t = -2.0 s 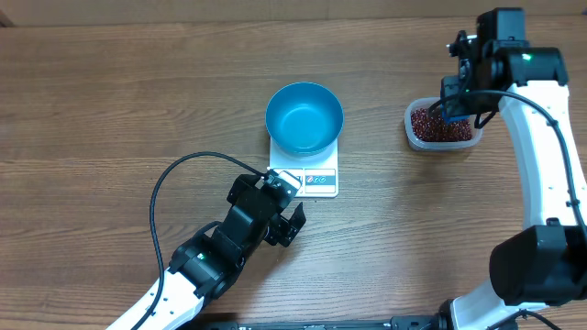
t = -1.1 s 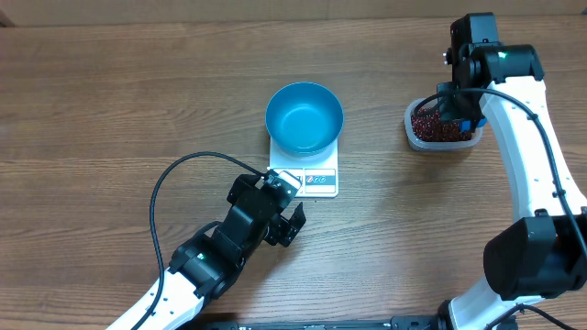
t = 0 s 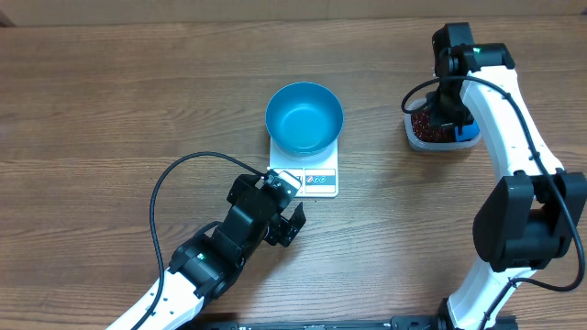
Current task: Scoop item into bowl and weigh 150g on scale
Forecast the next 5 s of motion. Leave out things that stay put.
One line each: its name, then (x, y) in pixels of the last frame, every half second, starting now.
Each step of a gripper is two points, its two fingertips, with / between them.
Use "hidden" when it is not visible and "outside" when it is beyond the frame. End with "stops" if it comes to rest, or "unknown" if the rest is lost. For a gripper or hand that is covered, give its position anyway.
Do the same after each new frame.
blue measuring scoop: (463, 123) (460, 123) (457, 124) (452, 124) (445, 125) stops
robot's right gripper: (457, 122)/(457, 122) (454, 123)/(454, 123) (446, 124)/(446, 124) (440, 126)/(440, 126) (433, 126)/(433, 126) (435, 126)/(435, 126) (435, 126)/(435, 126) (435, 126)/(435, 126) (441, 128)/(441, 128) (439, 129)/(439, 129) (448, 130)/(448, 130)

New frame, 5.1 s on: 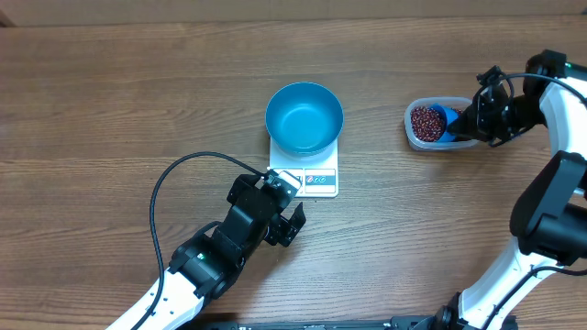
blue measuring scoop: (446, 124) (446, 124) (446, 124) (448, 124) (450, 124) (449, 123) (449, 121) (448, 119) (448, 116) (449, 107) (444, 90)
robot's right gripper: (450, 131)/(450, 131) (448, 131)/(448, 131) (448, 131)/(448, 131) (453, 133)/(453, 133) (461, 133)/(461, 133) (462, 131)/(462, 131) (460, 126)/(460, 126) (469, 125)/(469, 125) (467, 126)/(467, 126) (467, 121)/(467, 121) (468, 101)/(468, 101)

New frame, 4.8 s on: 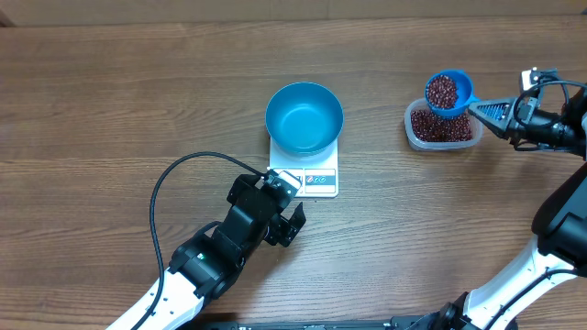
blue measuring scoop: (451, 94) (432, 83) (377, 82) (338, 69) (311, 67) (325, 90) (323, 97) (320, 105) (318, 111) (314, 115) (311, 115)
robot's right gripper: (470, 107)/(470, 107) (450, 98)/(450, 98) (397, 97)/(397, 97) (364, 77)/(364, 77) (333, 72)/(333, 72) (340, 91)/(340, 91) (326, 113)/(326, 113) (325, 111)/(325, 111) (323, 112)/(323, 112) (318, 118)/(318, 118) (319, 120)/(319, 120)

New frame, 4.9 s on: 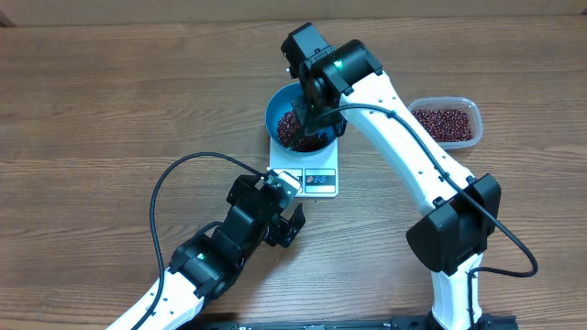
robot's right gripper: (320, 119)/(320, 119) (322, 119)/(322, 119) (322, 119)/(322, 119) (322, 119)/(322, 119) (322, 119)/(322, 119) (322, 119)/(322, 119) (322, 119)/(322, 119) (322, 119)/(322, 119) (316, 120)/(316, 120) (308, 122)/(308, 122) (314, 117)/(314, 117)

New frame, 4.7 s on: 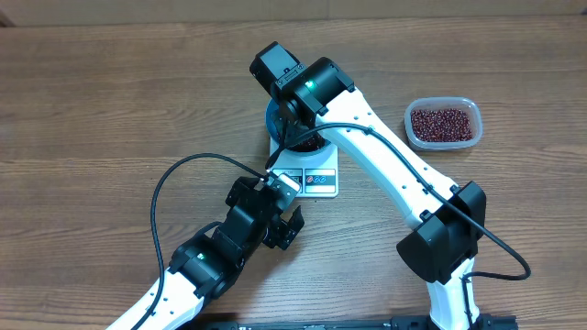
blue measuring scoop: hidden hidden hidden (460, 80) (473, 101) (461, 115) (454, 122) (444, 123) stops
robot's right gripper: (306, 124)/(306, 124) (336, 99)/(336, 99) (412, 71)/(412, 71) (464, 77)/(464, 77) (467, 102)/(467, 102) (451, 114)/(451, 114) (444, 120)/(444, 120) (433, 123)/(433, 123) (426, 125)/(426, 125) (432, 125)/(432, 125) (444, 123)/(444, 123)

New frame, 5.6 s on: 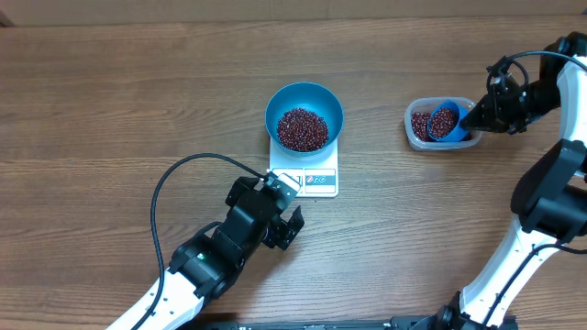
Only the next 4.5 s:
blue measuring scoop: (449, 122) (444, 119) (437, 110) (437, 96) (393, 80) (338, 89) (321, 103) (317, 111) stops
robot's right gripper: (463, 126)/(463, 126) (459, 122)/(459, 122) (454, 115)/(454, 115) (453, 101)/(453, 101) (412, 89)/(412, 89) (346, 95)/(346, 95) (333, 104)/(333, 104) (322, 111)/(322, 111) stops

